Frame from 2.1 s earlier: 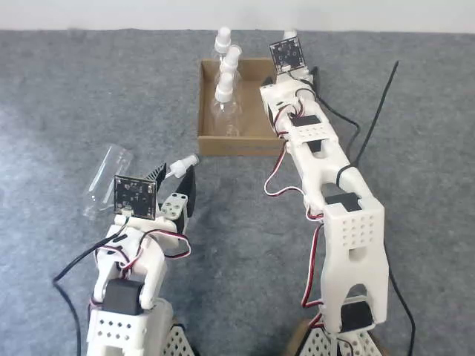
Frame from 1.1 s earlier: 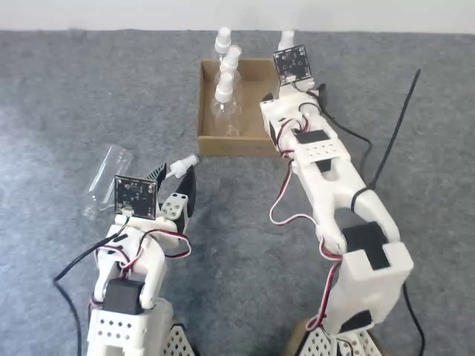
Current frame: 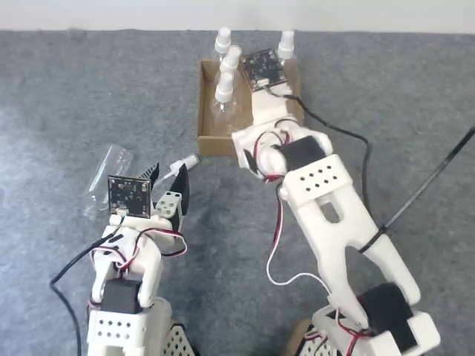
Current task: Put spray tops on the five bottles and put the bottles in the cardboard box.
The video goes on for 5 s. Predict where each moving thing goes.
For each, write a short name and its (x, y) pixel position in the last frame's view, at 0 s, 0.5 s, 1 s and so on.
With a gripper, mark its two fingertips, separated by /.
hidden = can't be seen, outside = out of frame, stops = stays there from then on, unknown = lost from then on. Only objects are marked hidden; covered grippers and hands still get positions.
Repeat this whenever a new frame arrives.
left gripper: (158, 162)/(185, 163) (143, 162)/(170, 161) (127, 163)/(155, 160) (113, 164)/(141, 159) (96, 169)/(125, 162) (80, 173)/(108, 165) (79, 179)/(110, 173) (90, 176)/(125, 179) (91, 163)/(126, 175) (93, 166)/(126, 182) (96, 170)/(126, 189)
right gripper: (245, 141)/(295, 121) (246, 148)/(295, 128) (247, 155)/(295, 136) (247, 161)/(294, 142) (246, 166)/(293, 146) (244, 170)/(292, 150) stops

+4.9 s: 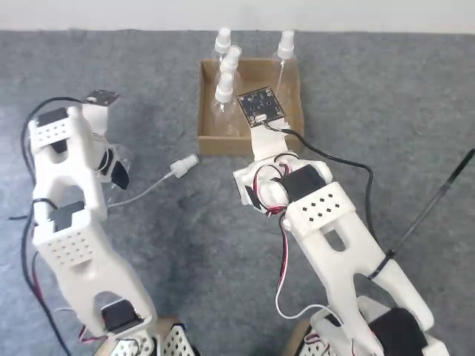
clear plastic bottle: (108, 180) (114, 170) (127, 159) (161, 172) (196, 197) (216, 208) (219, 213) (226, 223) (226, 223) (226, 222) (224, 219)
left gripper: (95, 169)/(125, 188) (103, 164)/(130, 185) (116, 156)/(139, 181) (147, 170)/(164, 198) (179, 189)/(192, 218) (200, 198)/(212, 229) (199, 196)/(217, 233) (191, 197)/(211, 234) (181, 212)/(198, 250) (183, 227)/(197, 265) (173, 219)/(191, 249)
right gripper: (243, 174)/(290, 153) (246, 173)/(294, 152) (258, 167)/(306, 149) (290, 148)/(340, 140) (320, 133)/(368, 134) (338, 127)/(384, 135) stops

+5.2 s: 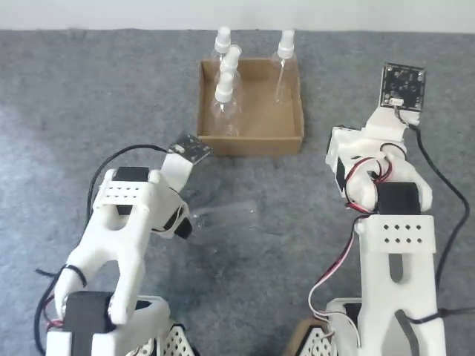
clear plastic bottle: (223, 217) (222, 209) (222, 205) (222, 205) (222, 205) (222, 205) (222, 205) (222, 205) (223, 199) (225, 196) (227, 198)
left gripper: (166, 212)/(186, 238) (164, 199)/(189, 217) (152, 184)/(179, 193) (126, 173)/(154, 173) (105, 181)/(132, 174) (88, 188)/(112, 176) stops
right gripper: (338, 127)/(384, 135) (338, 127)/(384, 135) (338, 126)/(382, 134) (332, 123)/(364, 128) (286, 142)/(311, 136) (245, 174)/(271, 152) (228, 201)/(257, 164) (221, 211)/(250, 171) (217, 211)/(242, 173) (218, 211)/(238, 177) (222, 214)/(238, 182)

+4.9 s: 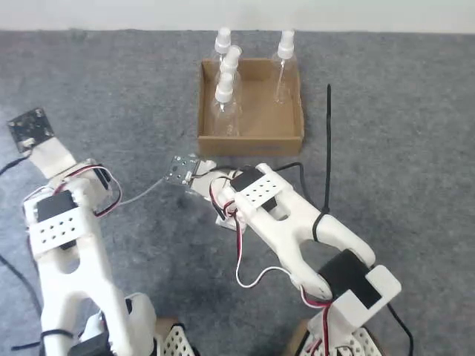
clear plastic bottle: (226, 197) (233, 204) (245, 203) (248, 205) (249, 205) hidden hidden hidden hidden hidden hidden
left gripper: (86, 189)/(109, 176) (86, 189)/(109, 176) (86, 189)/(109, 176) (86, 189)/(109, 176) (86, 189)/(109, 176) (87, 188)/(110, 175) (88, 187)/(111, 175) (87, 183)/(111, 172) (82, 170)/(107, 161) (77, 156)/(103, 149) (119, 148)/(144, 156)
right gripper: (221, 212)/(237, 180) (228, 220)/(243, 188) (240, 219)/(254, 187) (243, 222)/(257, 190) (242, 221)/(257, 189) (238, 219)/(252, 187) (233, 217)/(248, 185) (230, 213)/(246, 181) (238, 204)/(257, 172) (246, 194)/(267, 163) (263, 174)/(293, 149)

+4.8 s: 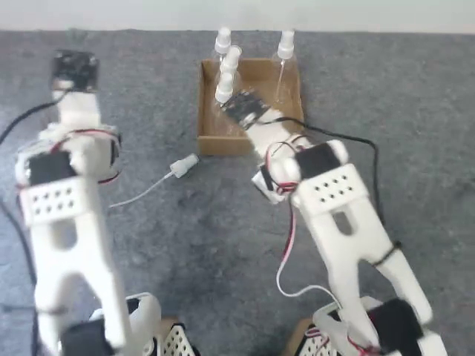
clear plastic bottle: hidden (285, 165) (285, 165) (290, 159) (283, 160) (265, 163) (238, 173) (217, 189) stops
white spray top with tube: (174, 173) (174, 173) (171, 170) (160, 165) (130, 146) (114, 100) (137, 87) (150, 74) (160, 85) (141, 89) (140, 87)
left gripper: (90, 147)/(118, 147) (162, 149)/(183, 169) (172, 160)/(186, 177) (166, 159)/(175, 170) (135, 142)/(144, 152) (115, 105)/(130, 105) (129, 82)/(152, 76) (138, 68)/(165, 56) (146, 77)/(171, 66) (125, 80)/(152, 69) (125, 79)/(152, 69)
right gripper: (260, 177)/(288, 151) (269, 169)/(300, 147) (268, 168)/(299, 146) (271, 163)/(304, 142) (264, 165)/(296, 144) (241, 168)/(275, 149) (212, 173)/(245, 151) (191, 190)/(219, 162) (188, 192)/(215, 164) stops

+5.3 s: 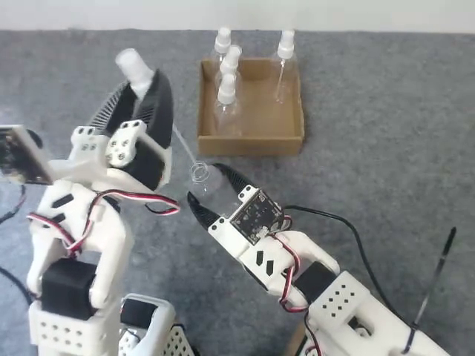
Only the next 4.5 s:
clear plastic bottle: (215, 191) (215, 191) (229, 185) (227, 186) (224, 187) (228, 191) (231, 193) (253, 133) (272, 88) (277, 95)
white spray top with tube: (145, 86) (173, 117) (209, 154) (207, 156) (205, 158) (222, 164) (235, 169) (262, 114) (282, 70) (284, 72)
left gripper: (131, 79)/(158, 69) (160, 108)/(183, 100) (193, 143)/(236, 146) (160, 146)/(196, 144) (127, 149)/(157, 141) (165, 151)/(196, 152) (191, 152)/(222, 160) (160, 157)/(192, 160) (130, 163)/(163, 161) (125, 165)/(157, 162)
right gripper: (188, 192)/(215, 164) (188, 192)/(215, 164) (203, 184)/(233, 154) (203, 186)/(233, 159) (203, 188)/(233, 163) (207, 189)/(238, 166) (210, 190)/(241, 168) (233, 130)/(268, 115) (252, 81)/(289, 73) (257, 89)/(293, 82)

